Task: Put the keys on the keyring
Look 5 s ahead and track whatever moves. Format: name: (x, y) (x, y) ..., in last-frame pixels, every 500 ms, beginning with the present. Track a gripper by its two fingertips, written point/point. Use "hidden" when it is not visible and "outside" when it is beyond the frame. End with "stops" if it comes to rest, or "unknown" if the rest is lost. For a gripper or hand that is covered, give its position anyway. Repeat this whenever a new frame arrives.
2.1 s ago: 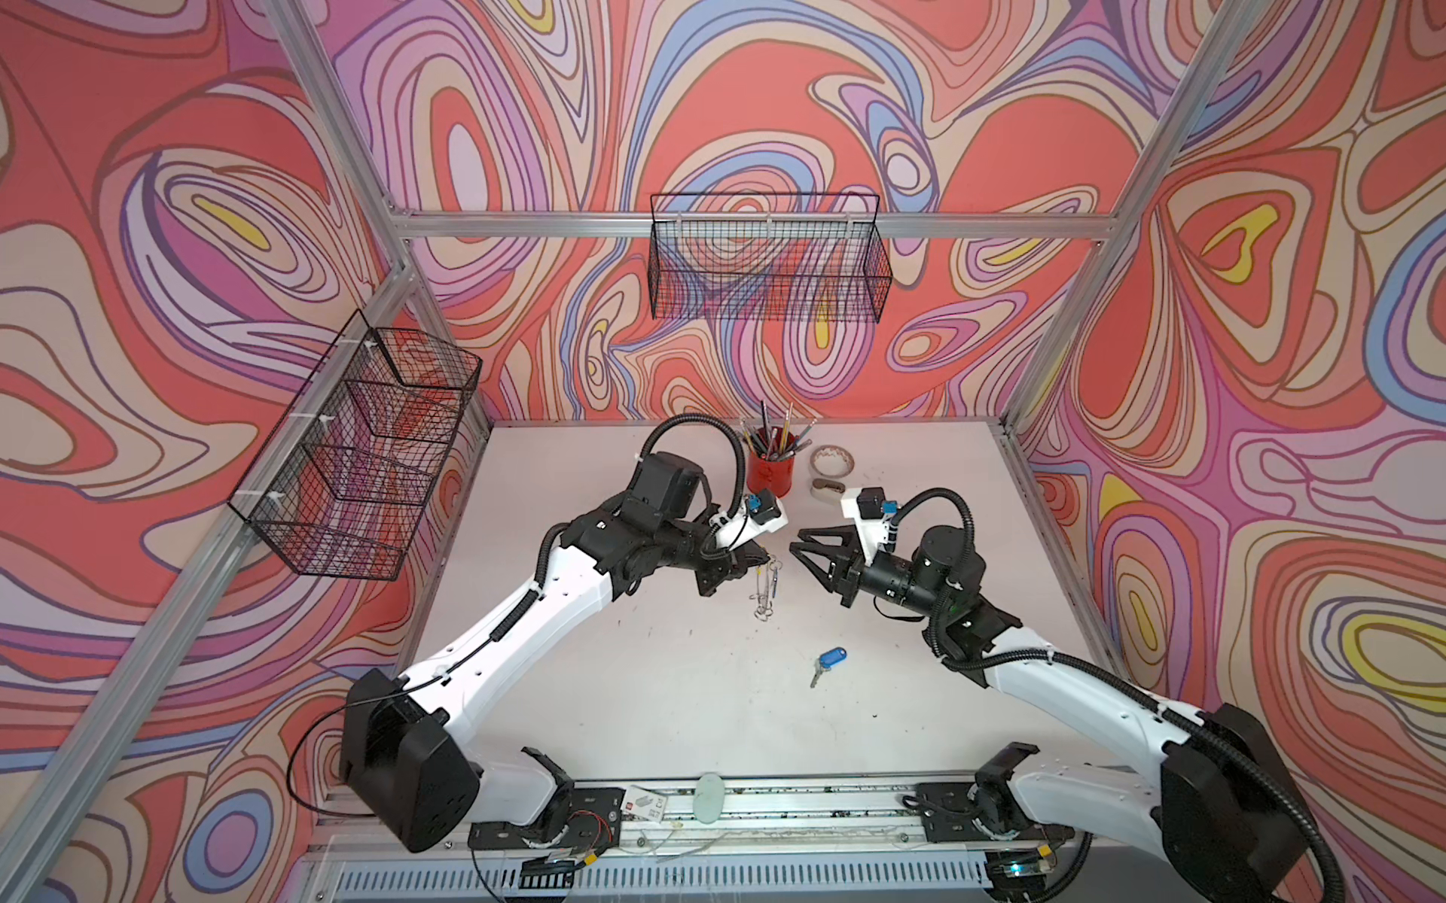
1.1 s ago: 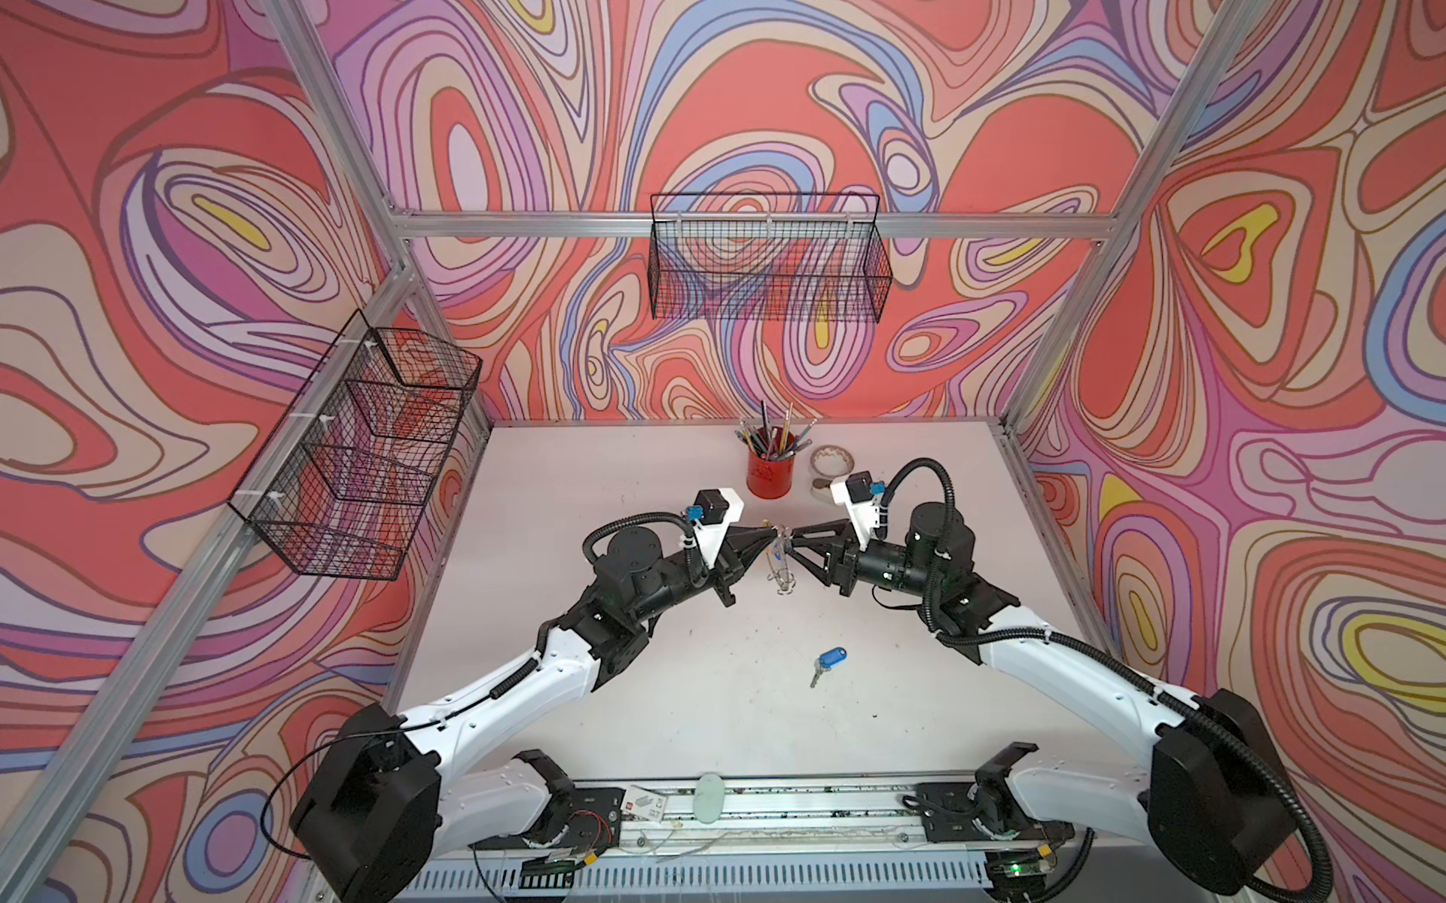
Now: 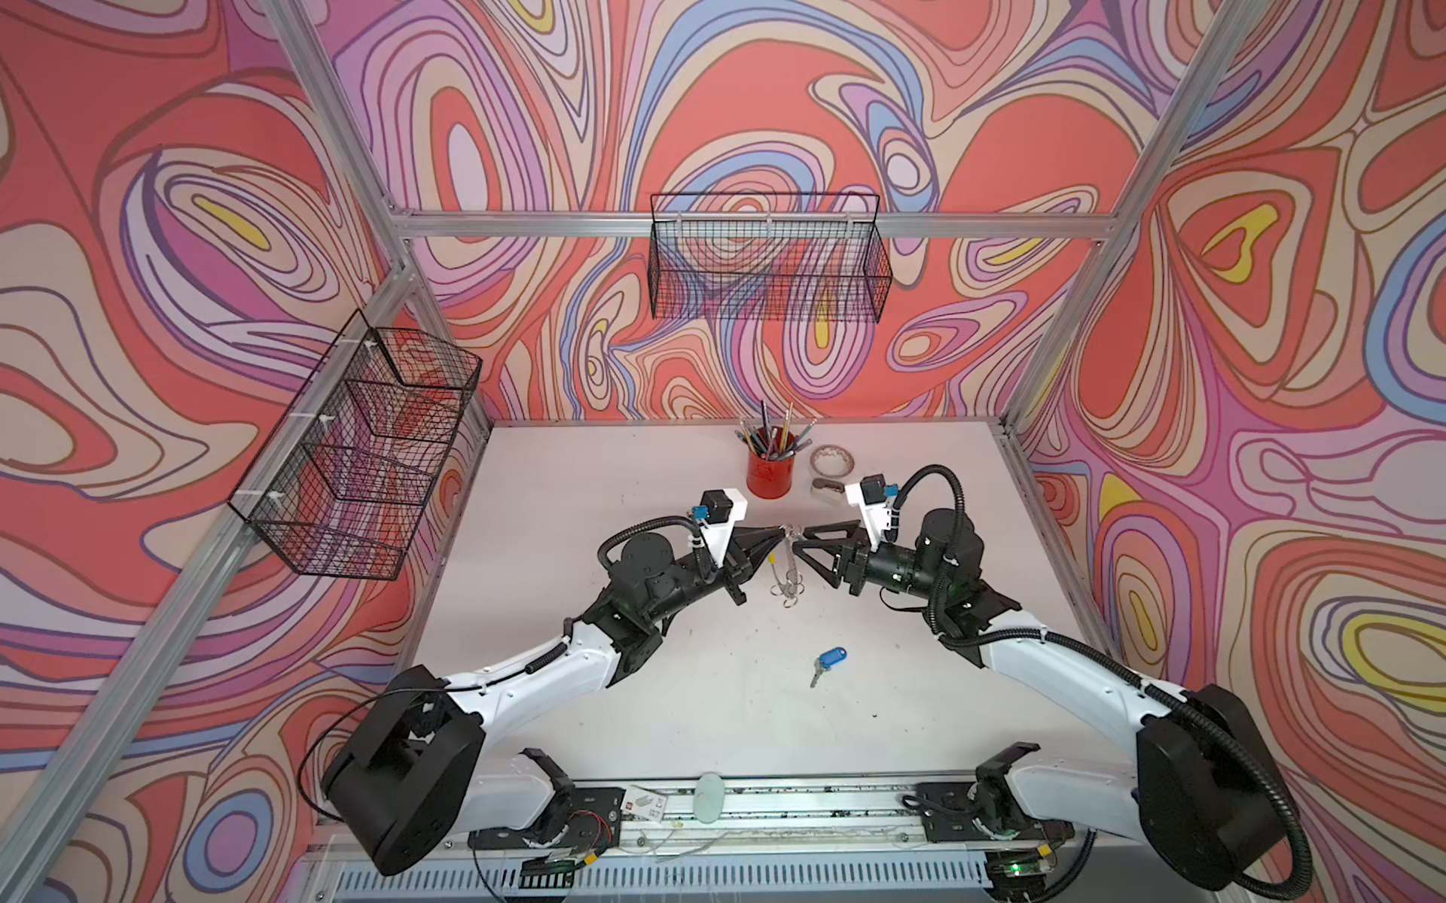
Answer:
robot's right gripper: (793, 546)/(803, 534) (793, 543)/(794, 541) (783, 548)/(783, 548) (780, 557)/(785, 552) (819, 544)/(841, 541) (815, 516)/(835, 507) (797, 523)/(801, 517) (793, 528)/(795, 524) stops

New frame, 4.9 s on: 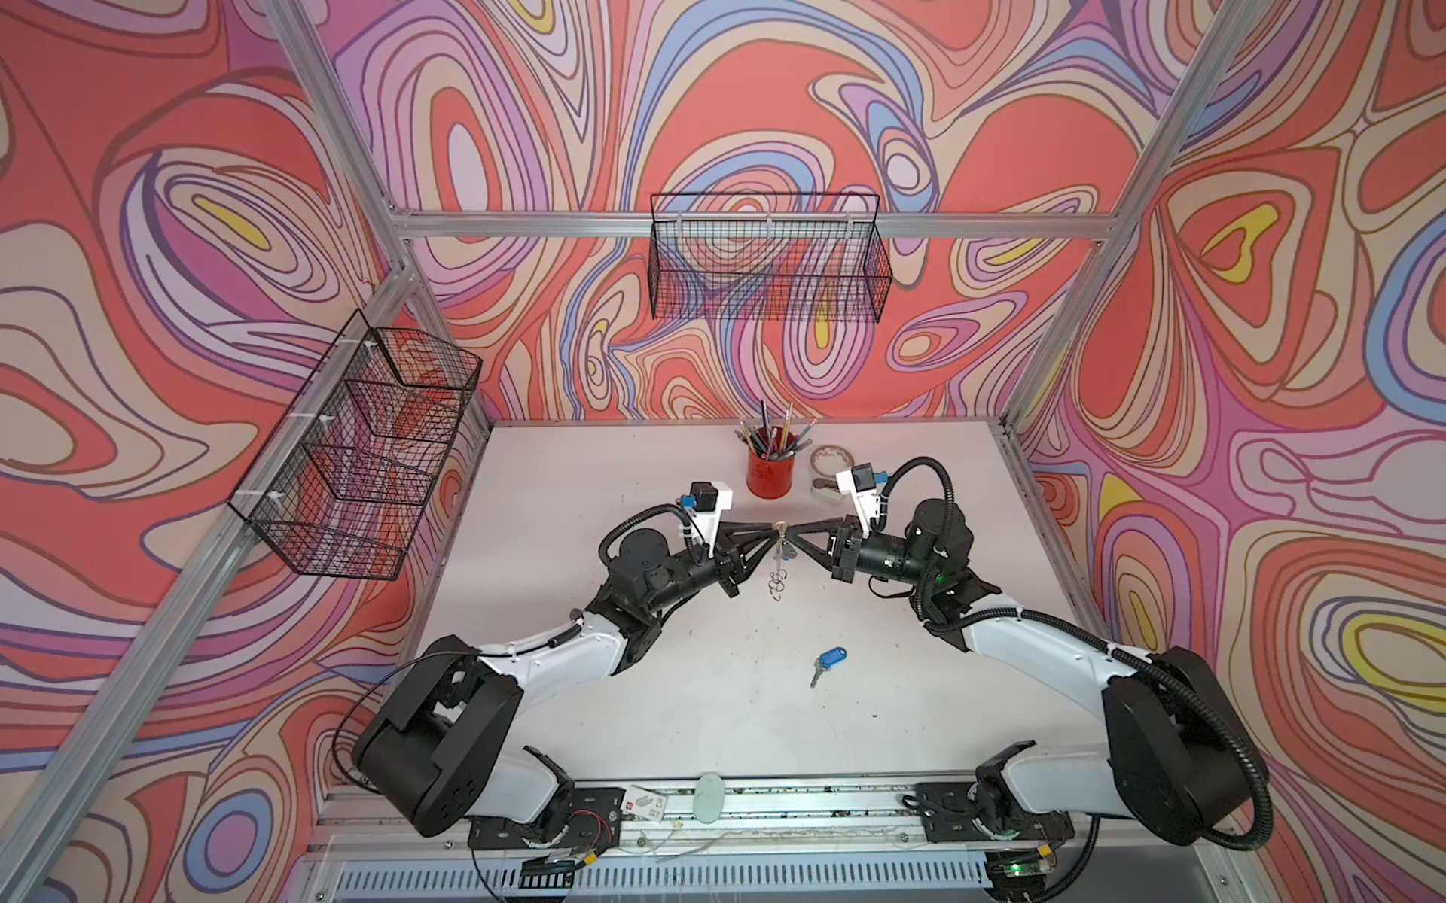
robot's left gripper: (774, 529)/(780, 534) (736, 516)/(753, 540) (767, 534)/(772, 557) (773, 547)/(773, 550) (773, 547)/(774, 548) (761, 543)/(762, 543) (764, 540)/(765, 541) (777, 536)/(778, 537) stops

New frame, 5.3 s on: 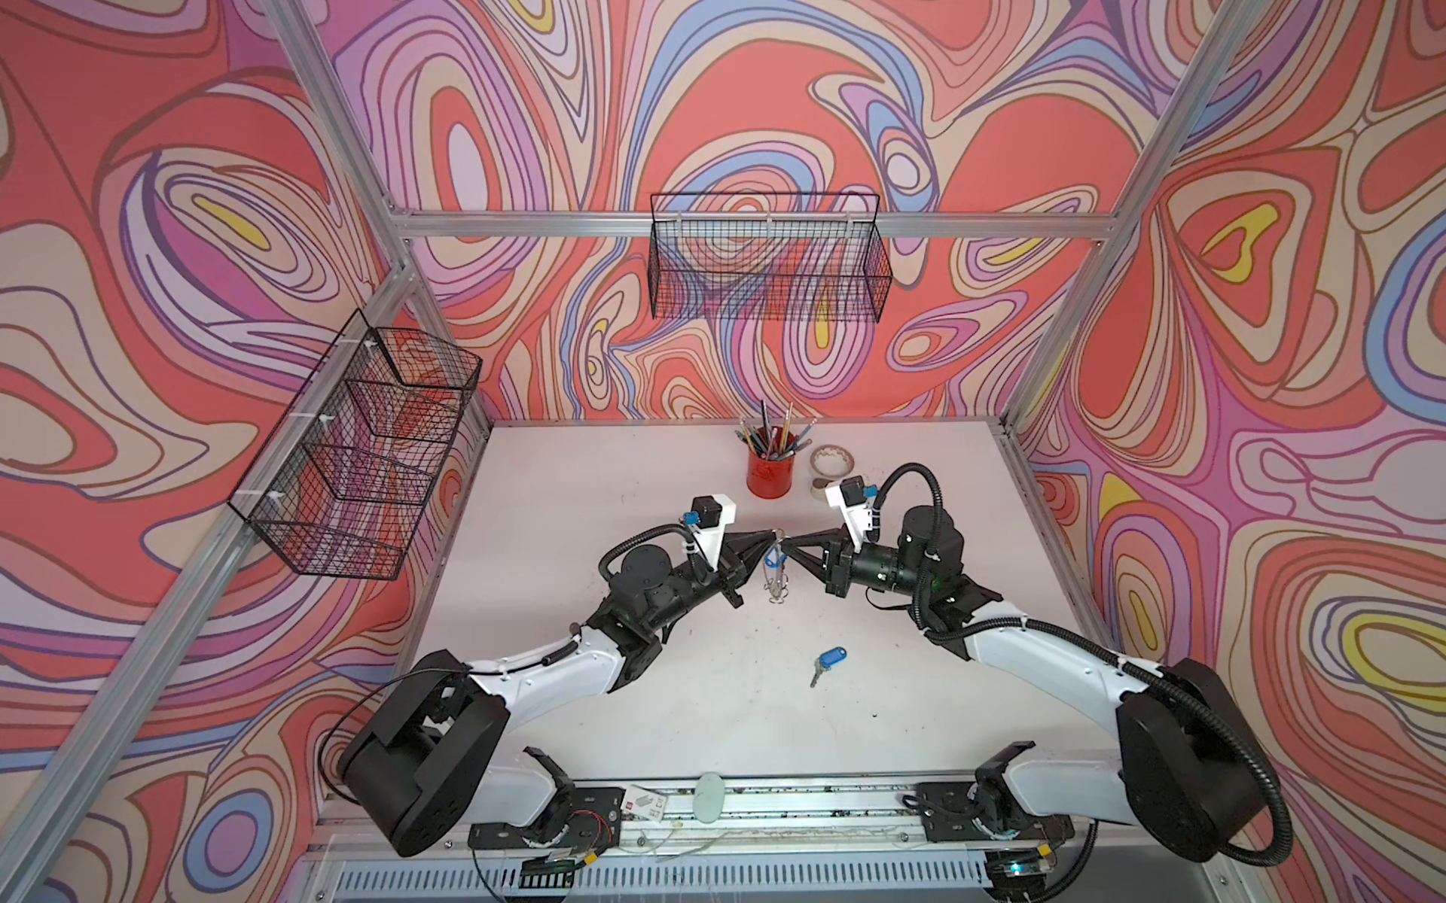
robot's left gripper: (773, 534)/(774, 535) (769, 540)/(770, 541) (770, 541)/(771, 542) (763, 525)/(764, 526) (766, 531)/(767, 532) (775, 540)/(775, 541) (777, 543)/(777, 543) (775, 544)/(775, 544) (757, 531)/(771, 554) stops
robot's right gripper: (784, 545)/(784, 545) (787, 546)/(787, 546) (789, 547)/(789, 547) (808, 547)/(814, 544) (800, 541)/(809, 530) (783, 550)/(786, 542) (780, 546)/(781, 545) (778, 544)/(778, 544) (784, 543)/(784, 543) (784, 557)/(784, 557) (780, 562)/(780, 562)

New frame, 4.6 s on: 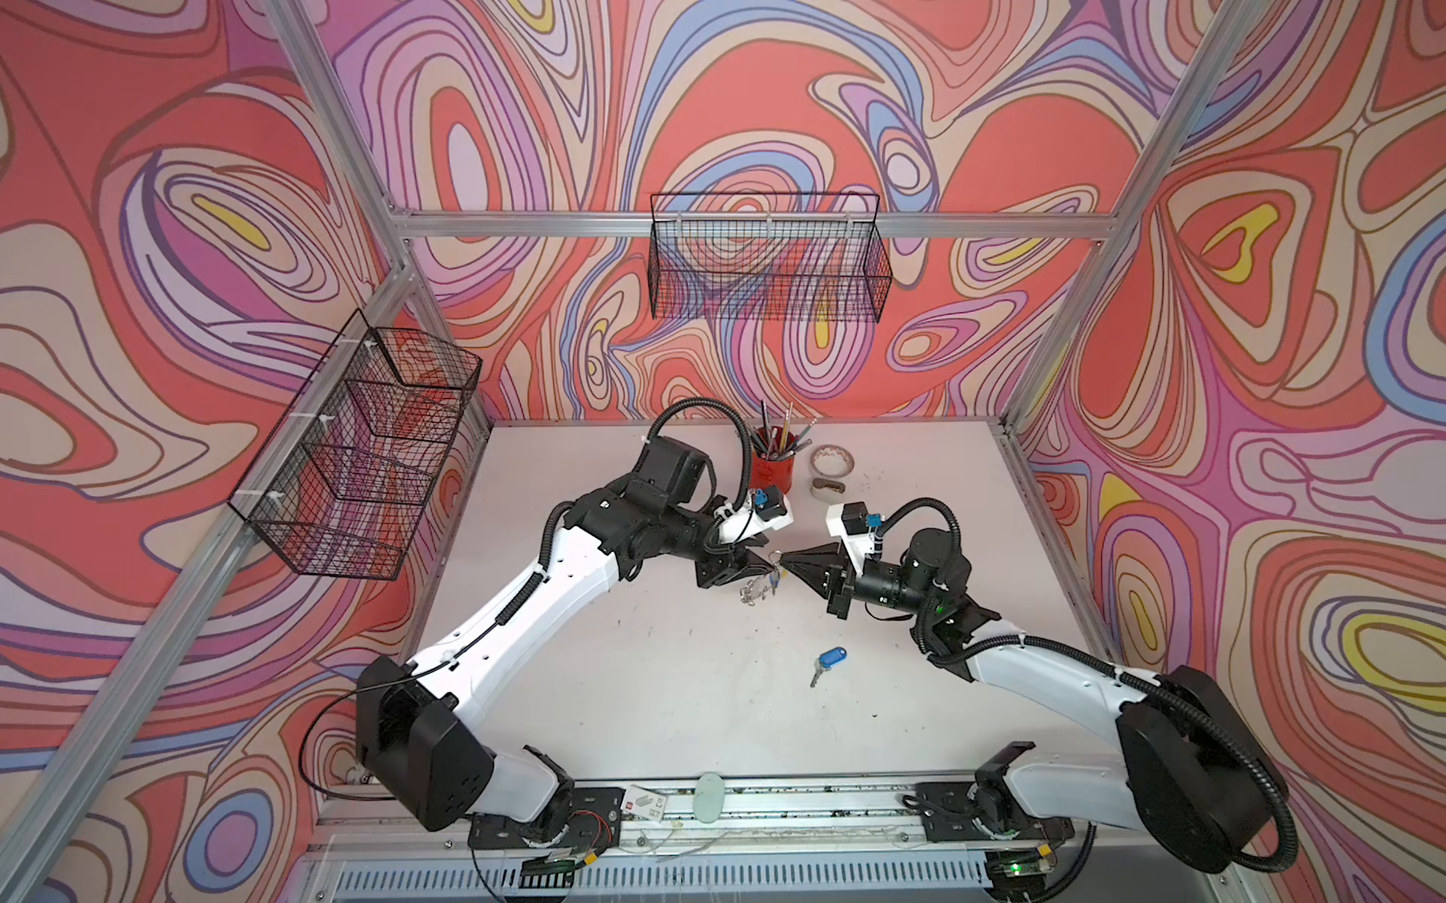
robot's left gripper: (766, 544)/(771, 570) (773, 552)/(775, 565) (776, 559)/(777, 561) (772, 557)/(773, 558) (777, 549)/(778, 550) (785, 545)/(786, 546) (791, 537)/(792, 538) (785, 533)/(786, 534) (772, 546)/(773, 547) stops
robot's right gripper: (782, 559)/(782, 559) (780, 562)/(780, 562) (780, 561)/(780, 560) (795, 545)/(803, 533) (783, 561)/(791, 546) (776, 569)/(783, 555) (771, 568)/(771, 568) (775, 563)/(775, 563) (782, 559)/(782, 559) stops

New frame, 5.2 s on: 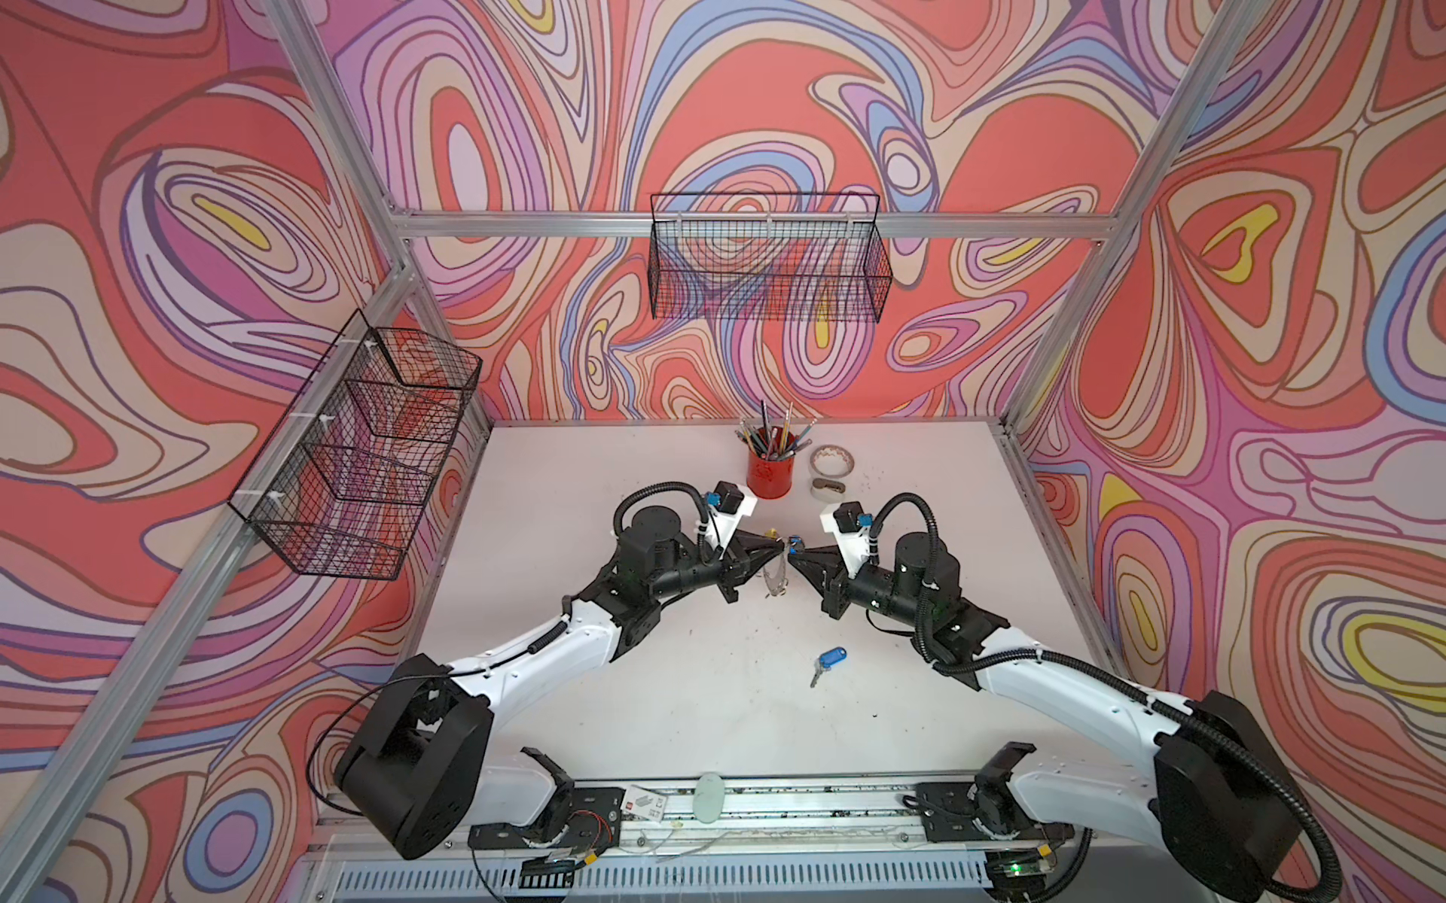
robot's left gripper: (782, 546)/(783, 546) (783, 535)/(784, 536) (788, 533)/(789, 534) (780, 535)/(780, 536) (789, 543)/(789, 544) (791, 545)/(791, 546) (789, 544)/(790, 545) (769, 533)/(781, 556) (754, 527)/(762, 556) (767, 539)/(770, 555) (769, 550)/(770, 556)
robot's right gripper: (790, 556)/(790, 556) (791, 554)/(791, 554) (778, 566)/(778, 566) (828, 531)/(847, 524) (808, 529)/(814, 520) (793, 545)/(795, 538) (791, 543)/(791, 543) (785, 530)/(785, 530) (776, 548)/(776, 548) stops

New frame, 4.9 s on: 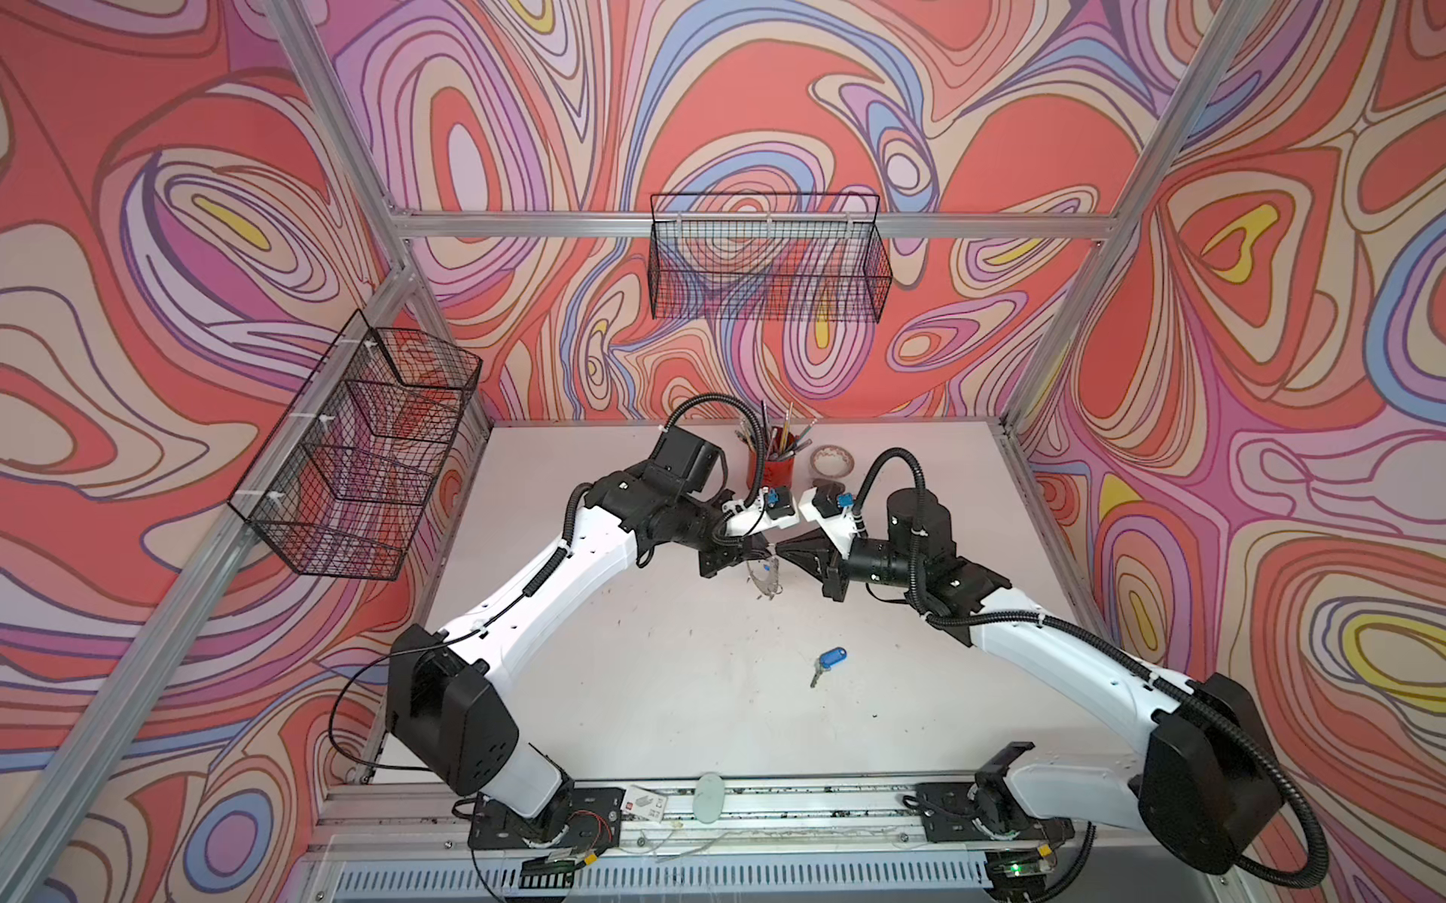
large metal keyring with attached keys: (764, 571) (761, 580) (766, 576) (772, 576) (765, 572) (773, 561) (777, 566) (769, 586) (759, 609) (750, 627) (748, 613)
robot's left gripper: (768, 548)/(769, 557) (771, 549)/(772, 551) (771, 541)/(771, 542) (773, 545)/(773, 546) (784, 535)/(785, 536) (774, 533)/(775, 534) (773, 545)/(774, 546) (774, 547)/(774, 548) (757, 575)/(757, 576) (752, 598)/(753, 599) (767, 576)/(768, 577)
robot's right gripper: (776, 549)/(776, 549) (776, 553)/(779, 546) (809, 522)/(825, 508) (786, 545)/(800, 527) (775, 559)/(784, 544) (782, 548)/(782, 548) (787, 548)/(787, 548) (805, 543)/(826, 532) (812, 567)/(840, 558) (805, 577)/(833, 569) (805, 578)/(832, 570)

